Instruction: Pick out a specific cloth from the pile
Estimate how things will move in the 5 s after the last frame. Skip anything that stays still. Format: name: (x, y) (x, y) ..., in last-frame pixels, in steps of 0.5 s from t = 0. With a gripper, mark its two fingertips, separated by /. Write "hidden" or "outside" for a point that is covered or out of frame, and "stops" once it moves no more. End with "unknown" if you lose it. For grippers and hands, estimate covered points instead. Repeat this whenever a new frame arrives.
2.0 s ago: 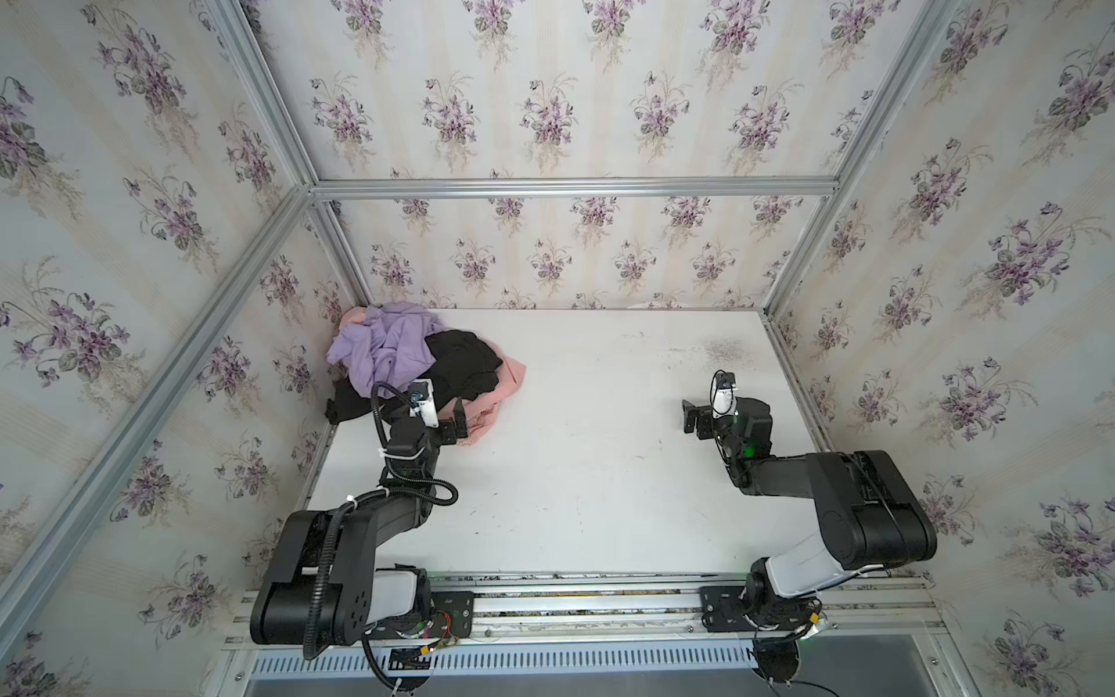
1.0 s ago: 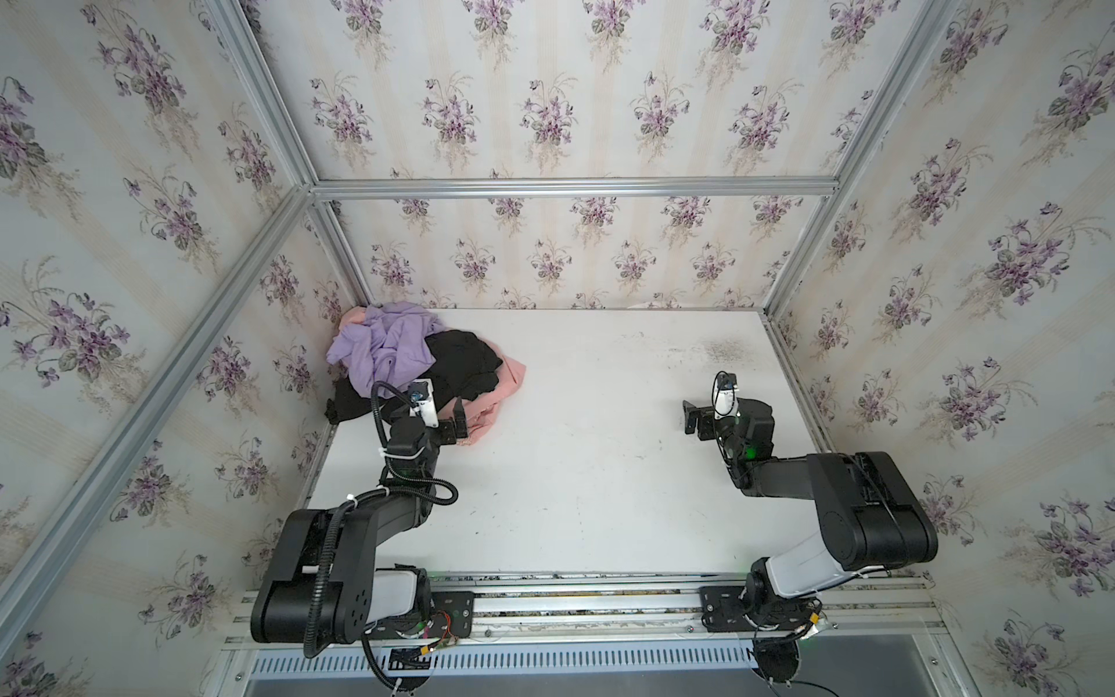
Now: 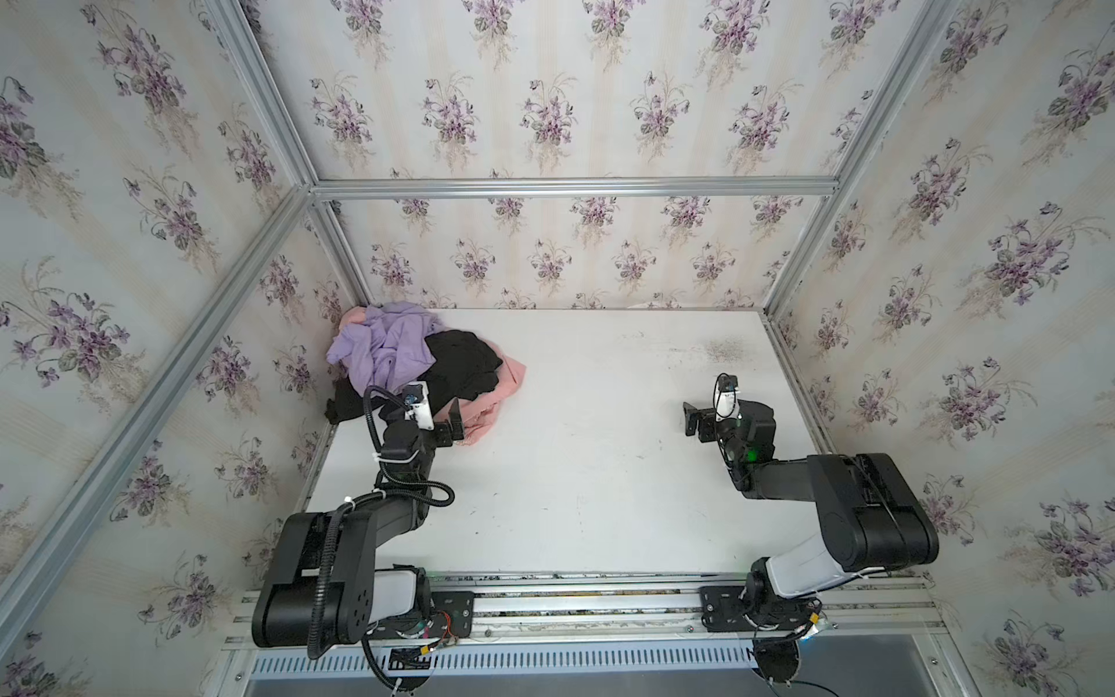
robot's left gripper: (414, 404)/(458, 402) (417, 401)/(460, 400) (400, 360)/(446, 351) (438, 356)/(482, 355) (462, 361)/(500, 369) (468, 371)/(502, 380) (473, 375)/(495, 381) (478, 372)/(489, 375) (479, 369)/(483, 370) (478, 365)/(479, 365) (475, 352)/(476, 352)
robot's right gripper: (684, 405)/(724, 400) (690, 403)/(731, 400) (693, 372)/(736, 376) (625, 392)/(660, 397) (582, 408)/(615, 408) (569, 414)/(601, 412) (565, 416)/(597, 414) (565, 416)/(597, 414) (561, 412)/(593, 409) stops

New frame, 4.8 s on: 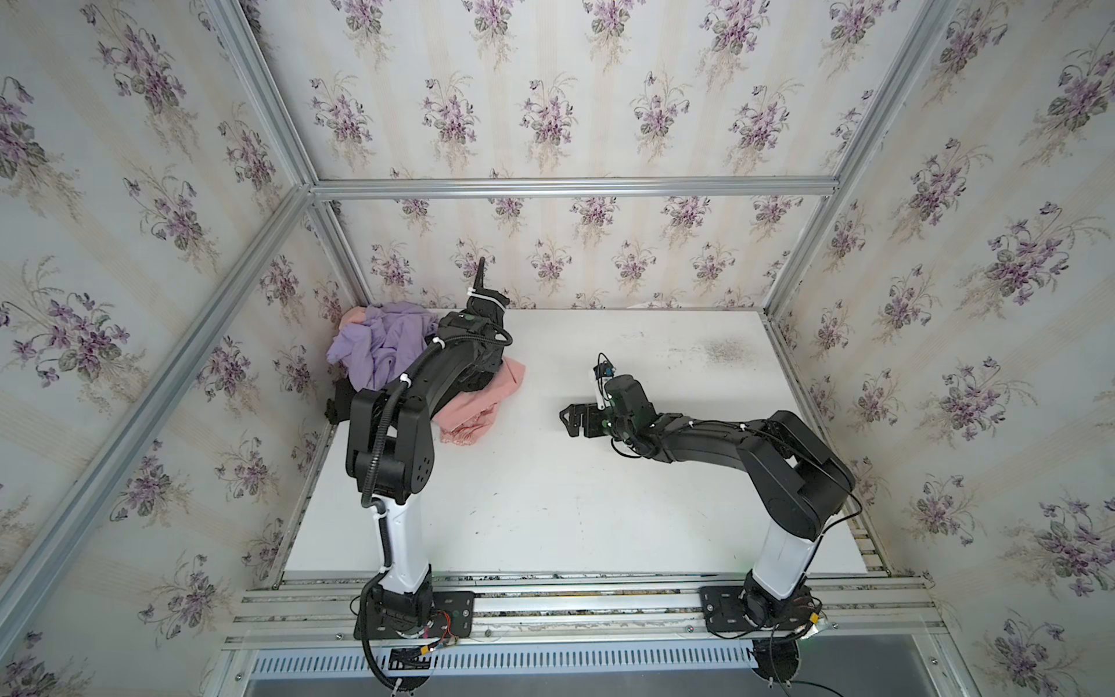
purple cloth: (383, 347) (380, 348) (377, 350) (374, 352) (371, 354) (383, 356) (401, 361) stops
robot's left gripper: (476, 361)/(477, 361) (467, 337)/(468, 337) (454, 309)/(455, 309) (445, 285)/(447, 285) (446, 267)/(447, 267) (474, 264)/(476, 264) (493, 268)/(494, 268) (497, 291)/(498, 291) (498, 292)/(499, 292) (493, 289)/(495, 289) (482, 284)/(483, 284)
robot's right gripper: (560, 415)/(593, 412) (550, 412)/(583, 406) (545, 413)/(579, 405) (544, 414)/(578, 406) (544, 415)/(578, 407) (542, 416)/(575, 407) (526, 409)/(554, 391) (484, 368)/(506, 341) (461, 363)/(483, 341) (464, 355)/(469, 350) (463, 334)/(465, 332)

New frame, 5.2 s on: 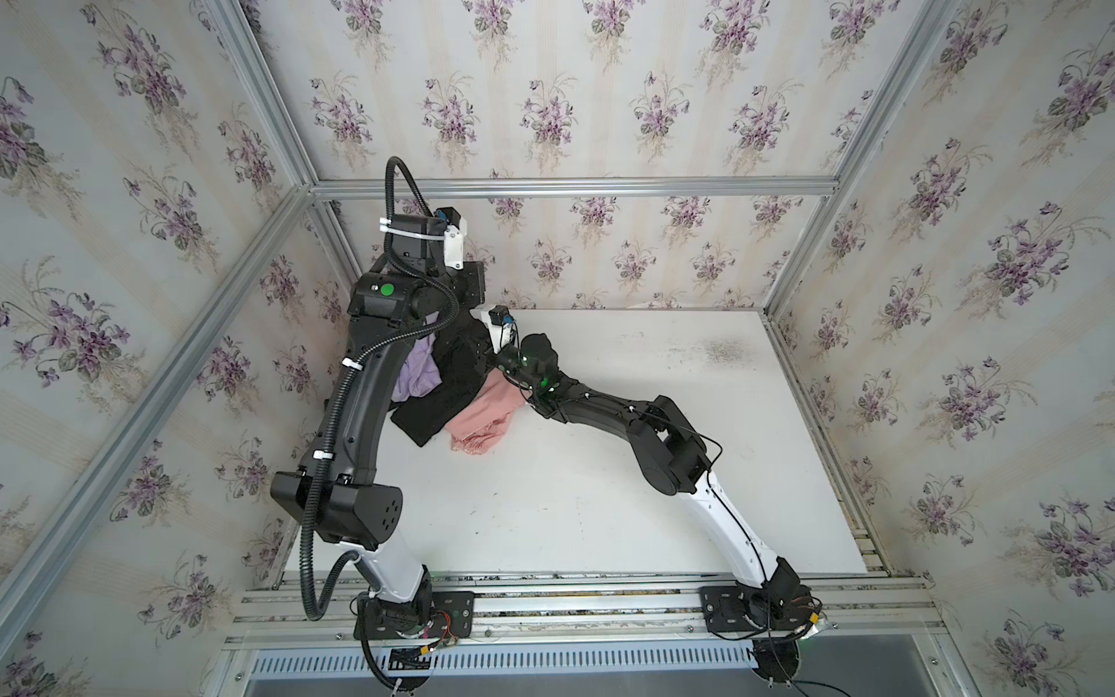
black cloth: (448, 362) (444, 354) (446, 348) (455, 342) (467, 334) (488, 314) (515, 289) (540, 307) (564, 336) (588, 365) (598, 405)
purple cloth: (406, 364) (399, 361) (395, 357) (398, 358) (404, 359) (418, 359) (434, 359) (439, 359) stops
robot's left gripper: (479, 279)/(480, 279) (472, 261)/(473, 261) (459, 247)/(461, 247) (456, 242)/(458, 242) (450, 234)/(451, 234) (447, 214)/(448, 214) (428, 188)/(430, 188) (440, 170)/(442, 169) (481, 211)/(483, 212) (500, 268)/(501, 268) (502, 325)/(503, 325)
robot's right gripper: (461, 329)/(463, 327) (452, 290)/(453, 288) (458, 275)/(460, 273) (462, 263)/(463, 261) (470, 247)/(472, 245) (485, 235)/(486, 232) (525, 193)/(527, 189) (572, 171)/(575, 167) (598, 236)/(601, 232) (618, 290)/(620, 287) (620, 353)/(623, 351)

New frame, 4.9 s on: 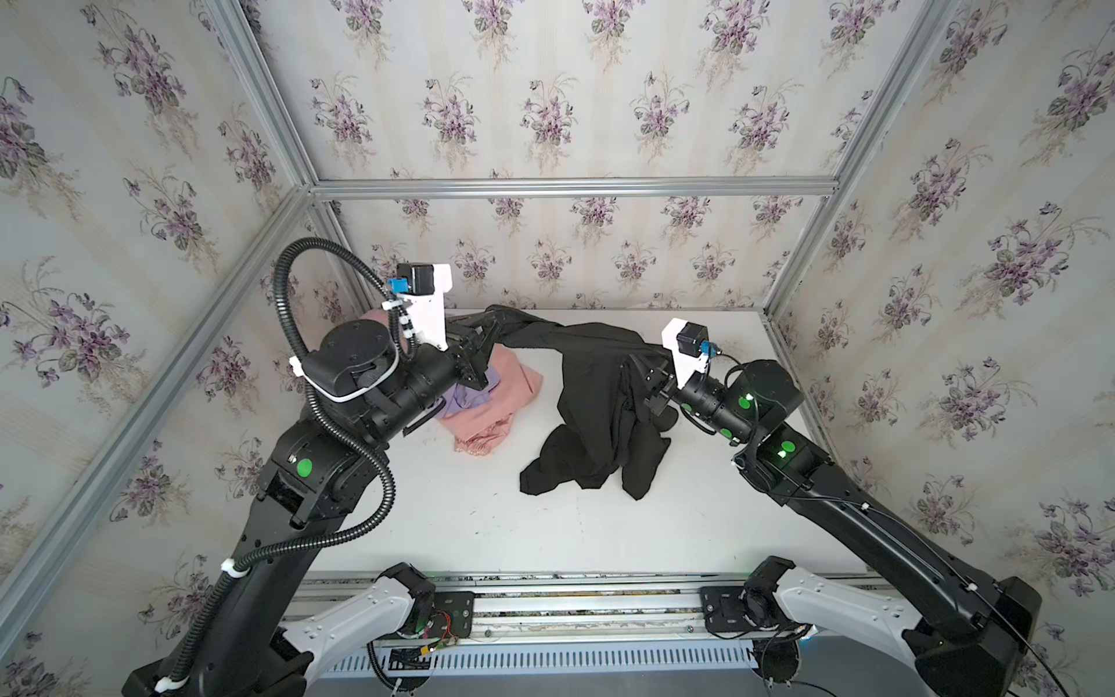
black cloth: (598, 399) (598, 429) (596, 439) (594, 450) (593, 460) (592, 470) (592, 474) (590, 478) (585, 485) (581, 488) (566, 488)
robot's left gripper: (501, 313)/(502, 313) (499, 350)/(500, 351) (504, 363)/(505, 363) (501, 373)/(503, 373) (496, 401)/(497, 401) (491, 431)/(492, 431) (487, 458)/(489, 458) (486, 469)/(499, 465) (471, 458)/(510, 448) (488, 461)/(524, 453) (487, 460)/(524, 451)
robot's right gripper: (623, 344)/(625, 341) (619, 375)/(621, 373) (623, 406)/(625, 404) (624, 430)/(626, 428) (620, 449)/(622, 447) (609, 493)/(613, 489) (598, 525)/(606, 516) (588, 506)/(604, 486) (596, 486)/(616, 455) (603, 486)/(629, 464) (588, 513)/(608, 480)

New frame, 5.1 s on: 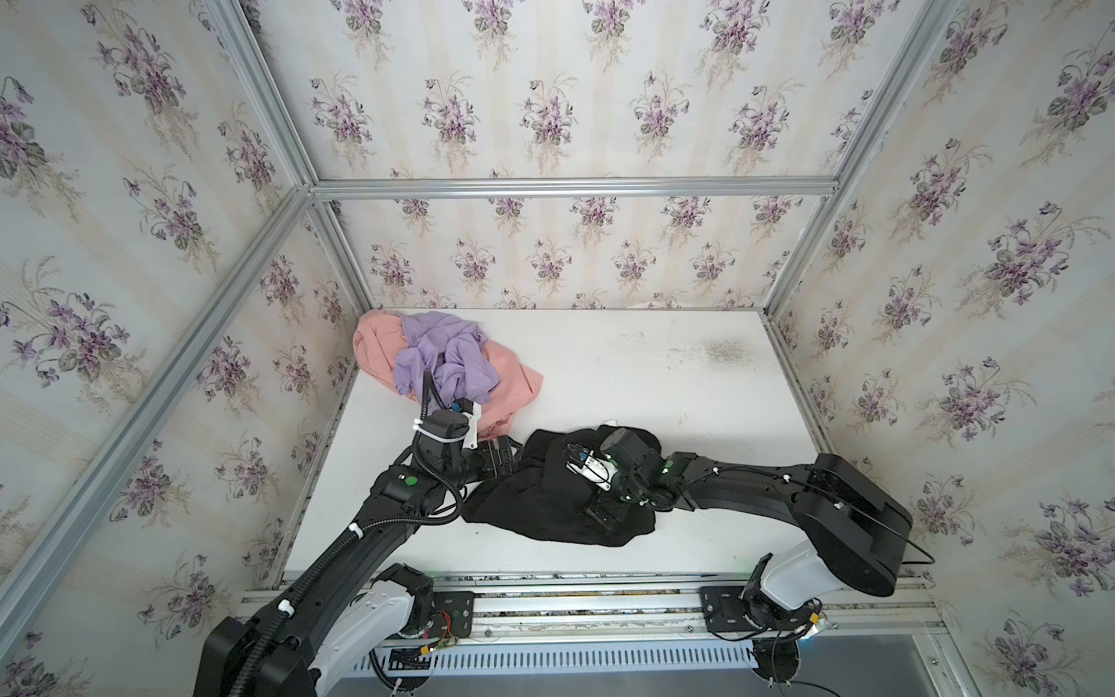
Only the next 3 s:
robot's left gripper: (486, 458)/(522, 449) (478, 450)/(514, 440) (478, 446)/(513, 437) (448, 424)/(490, 416) (394, 422)/(441, 410) (401, 411)/(445, 406) (413, 404)/(456, 400)
robot's right gripper: (583, 513)/(600, 478) (573, 514)/(577, 475) (584, 528)/(583, 485) (607, 469)/(625, 426) (671, 427)/(712, 414) (688, 413)/(730, 408) (692, 402)/(735, 400)

